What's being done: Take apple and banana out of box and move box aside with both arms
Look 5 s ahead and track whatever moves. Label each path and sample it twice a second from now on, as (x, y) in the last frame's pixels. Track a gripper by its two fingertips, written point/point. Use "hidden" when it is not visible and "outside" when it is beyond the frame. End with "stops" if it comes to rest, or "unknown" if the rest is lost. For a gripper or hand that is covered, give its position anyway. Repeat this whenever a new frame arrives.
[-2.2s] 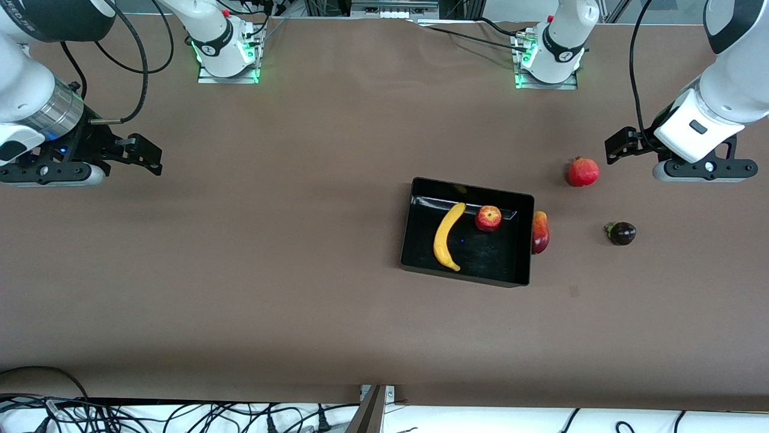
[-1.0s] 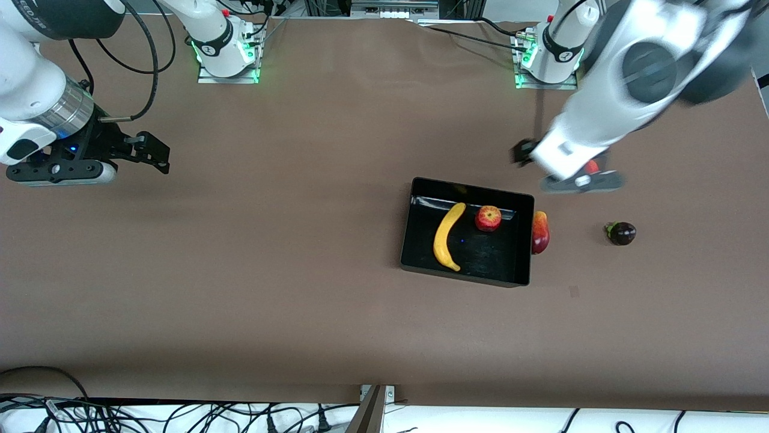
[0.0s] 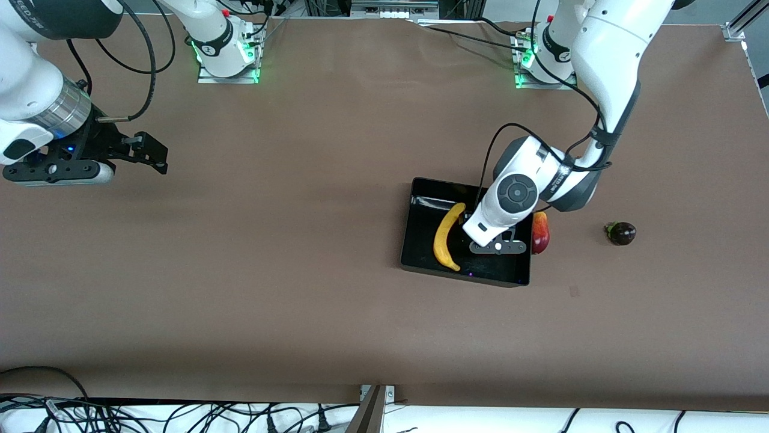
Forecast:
yellow banana: (446, 237) (446, 237) (446, 237) (446, 237) (446, 237) (446, 237) (446, 237) (446, 237) (448, 237) (468, 232) (538, 247)
robot's left gripper: (469, 222)/(501, 222) (473, 217)/(497, 217) (483, 217)/(507, 216) (551, 221)/(578, 223) (561, 222)/(583, 226) (563, 225)/(597, 232) (478, 224)/(514, 230) (436, 232)/(468, 235) (433, 230)/(458, 233) (457, 234)/(469, 235) (507, 234)/(520, 235)

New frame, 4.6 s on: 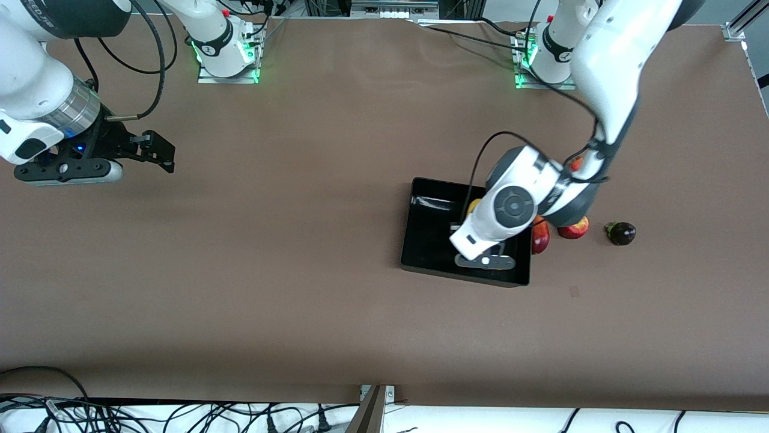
yellow banana: (471, 231) (548, 249) (591, 271) (593, 283) stops
black rectangular box: (467, 232) (467, 232) (467, 232) (467, 232) (467, 232) (465, 232) (463, 232) (437, 240) (383, 257) (297, 257) (234, 239)
robot's left gripper: (463, 234)/(475, 235) (520, 238)/(533, 239) (589, 268)/(600, 274) (578, 270)/(601, 284) (596, 241)/(633, 261) (599, 190)/(646, 203) (640, 173)/(689, 174) (638, 157)/(687, 158) (635, 154)/(684, 155) stops
robot's right gripper: (122, 171)/(169, 168) (121, 171)/(169, 168) (141, 185)/(186, 182) (234, 192)/(274, 191) (345, 198)/(380, 205) (380, 198)/(411, 207) (393, 202)/(412, 208) (398, 213)/(400, 213) (334, 237)/(336, 237) (224, 242)/(225, 242) (166, 228)/(168, 228)

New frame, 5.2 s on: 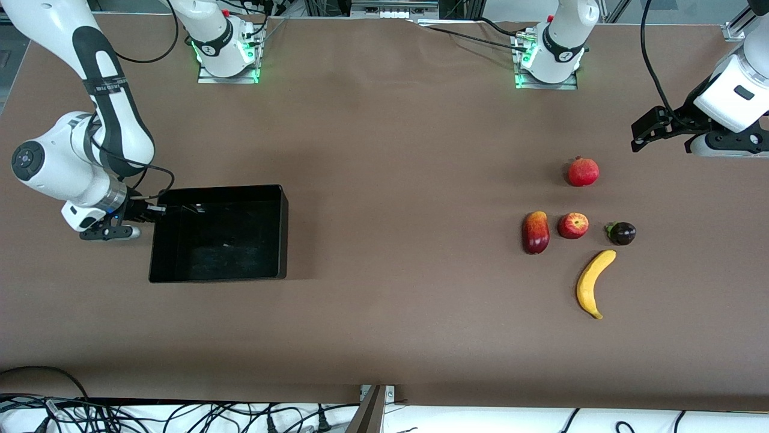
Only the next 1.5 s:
robot's right gripper: (164, 222)/(166, 222) (161, 220)/(172, 220) (117, 218)/(154, 213) (70, 165)/(115, 156)

